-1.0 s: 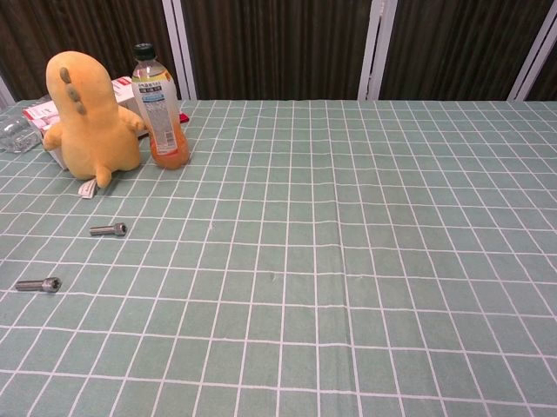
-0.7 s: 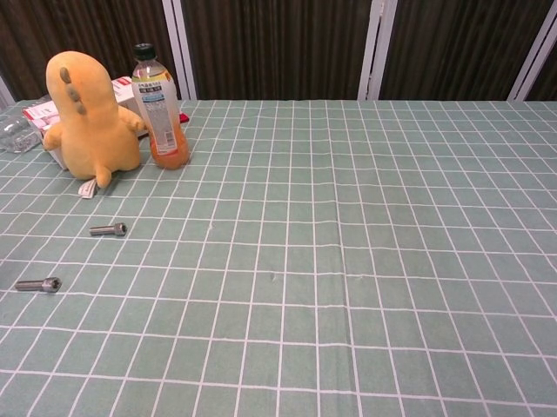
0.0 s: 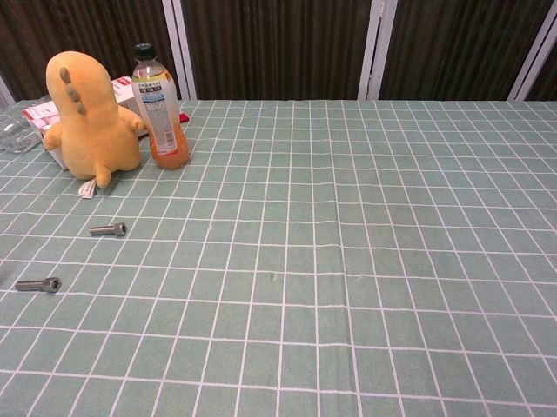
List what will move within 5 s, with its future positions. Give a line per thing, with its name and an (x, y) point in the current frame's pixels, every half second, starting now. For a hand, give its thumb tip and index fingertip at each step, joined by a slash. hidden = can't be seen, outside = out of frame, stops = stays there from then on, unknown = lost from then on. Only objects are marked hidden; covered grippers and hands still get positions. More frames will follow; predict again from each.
steel socket-head bolt: (39, 285) (39, 285) (39, 285) (43, 285) (50, 281) (59, 277) (70, 276) (77, 276) stops
robot hand: outside (0, 288)/(17, 268) (15, 294)/(30, 275) (22, 293)/(30, 278) (26, 283)/(34, 271) (36, 276)/(42, 265) (49, 275)/(56, 262) (60, 271)/(70, 256) (55, 252)/(67, 235) (71, 238)/(80, 217) (85, 235)/(92, 214)

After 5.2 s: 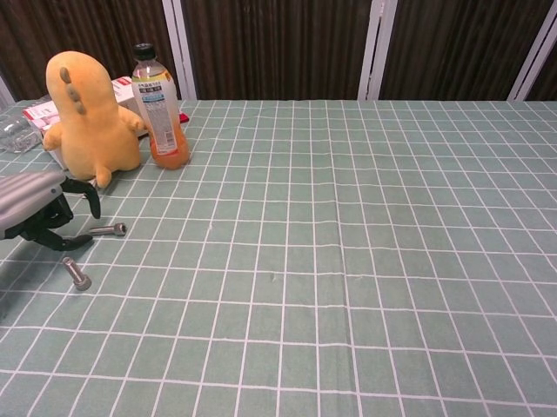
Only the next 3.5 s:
robot hand: (90, 237)/(97, 216) (96, 238)/(102, 221) (99, 235)/(105, 224) (99, 231)/(104, 222) (101, 229)/(105, 219) (104, 228)/(110, 218) (76, 221)/(92, 194) (26, 209)/(56, 153)

